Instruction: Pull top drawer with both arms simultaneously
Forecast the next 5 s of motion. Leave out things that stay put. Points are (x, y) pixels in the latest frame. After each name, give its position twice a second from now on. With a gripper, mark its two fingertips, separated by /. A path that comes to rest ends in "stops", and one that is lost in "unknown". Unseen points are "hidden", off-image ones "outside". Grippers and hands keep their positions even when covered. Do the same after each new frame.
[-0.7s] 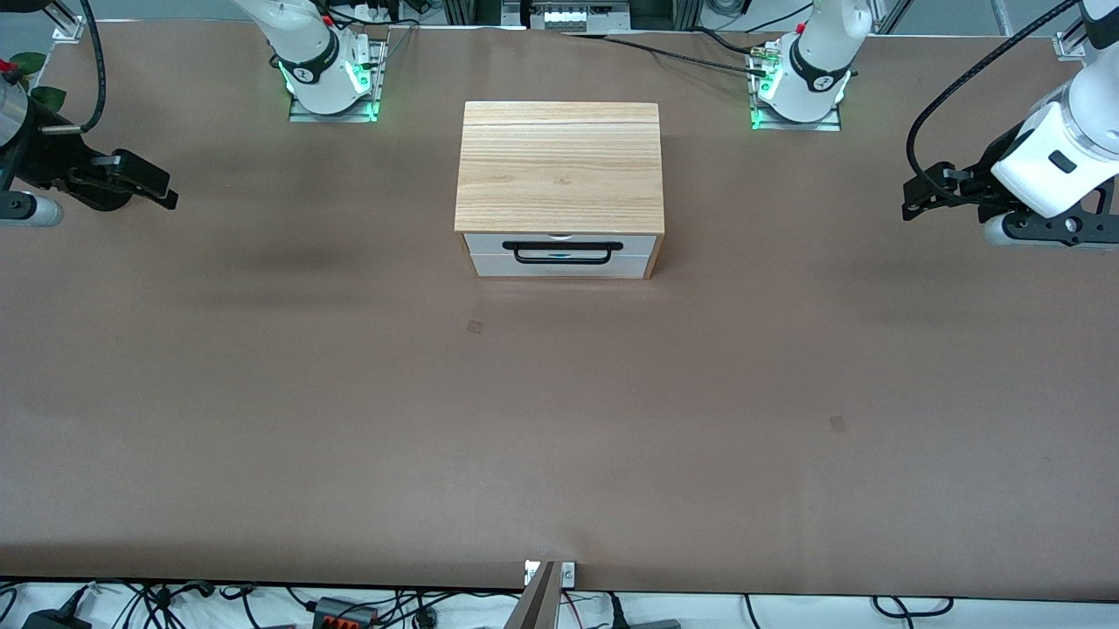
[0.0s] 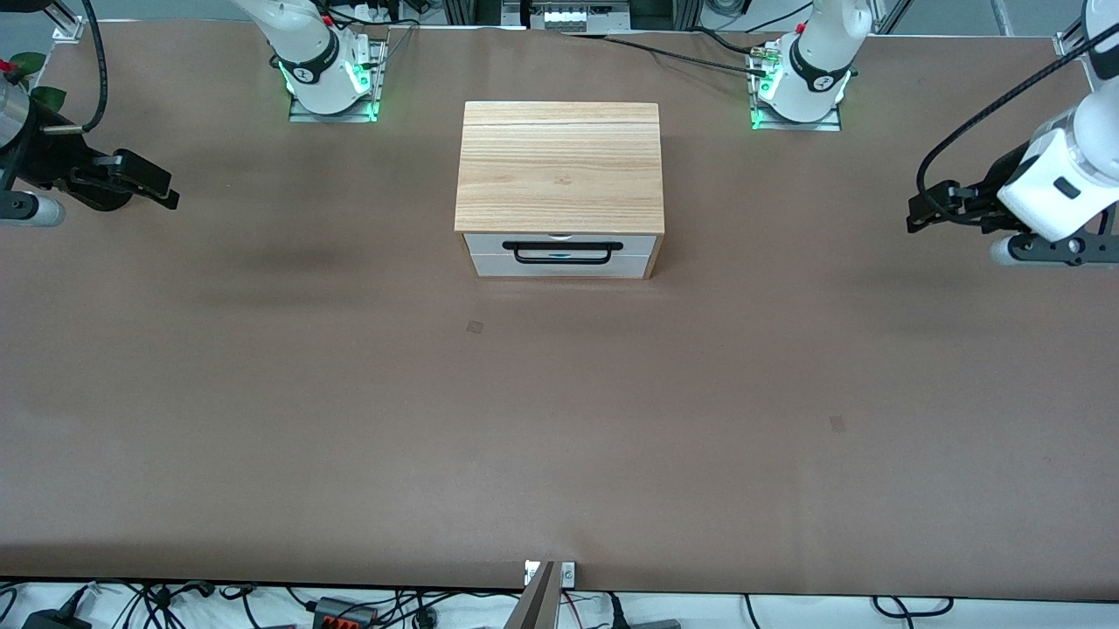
robot's left gripper: (910, 226)/(978, 228) (880, 238)/(942, 242) (793, 253)/(840, 259) (710, 292)/(738, 298) (656, 301)/(669, 308) (629, 277)/(635, 287) (606, 253)/(612, 267) (594, 245)/(597, 258) (590, 252)/(591, 256) (589, 254)/(589, 257) (589, 268)/(590, 272)
robot's right gripper: (107, 199)/(172, 203) (113, 198)/(177, 202) (208, 196)/(256, 192) (314, 218)/(345, 205) (440, 258)/(458, 238) (494, 268)/(497, 248) (527, 261)/(528, 246) (530, 259)/(530, 252) (530, 256)/(530, 252) (529, 257)/(530, 253) (530, 272)/(530, 267)

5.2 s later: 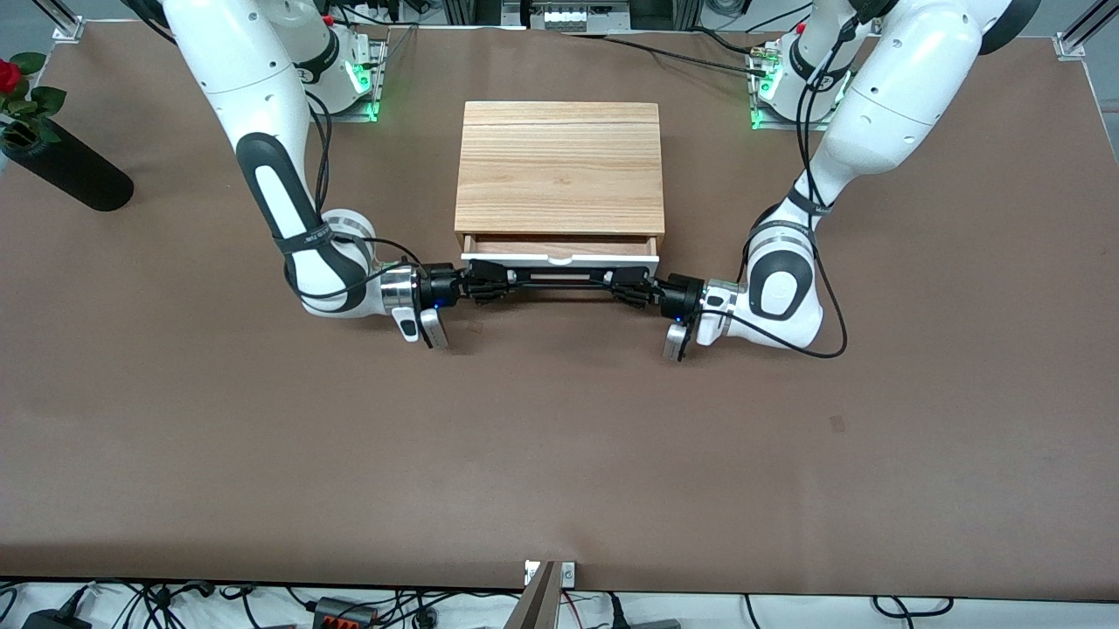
white-front wooden drawer with black handle: (559, 211) (559, 243) (559, 255) stops
robot's left gripper: (590, 278)/(590, 281) (592, 309)/(592, 312) (600, 320)/(601, 329) (606, 321)/(607, 335) (622, 336)/(626, 354) (646, 348)/(654, 369) (689, 347)/(705, 373) (760, 333)/(785, 369) (829, 296)/(870, 330) (927, 277)/(990, 297) (932, 237)/(1003, 247)
robot's right gripper: (530, 282)/(530, 277) (531, 314)/(530, 310) (523, 328)/(523, 322) (514, 335)/(513, 318) (505, 338)/(505, 318) (452, 346)/(462, 319) (355, 355)/(378, 321) (255, 321)/(299, 292) (155, 229)/(219, 212) (92, 174)/(164, 163) (67, 194)/(137, 191)

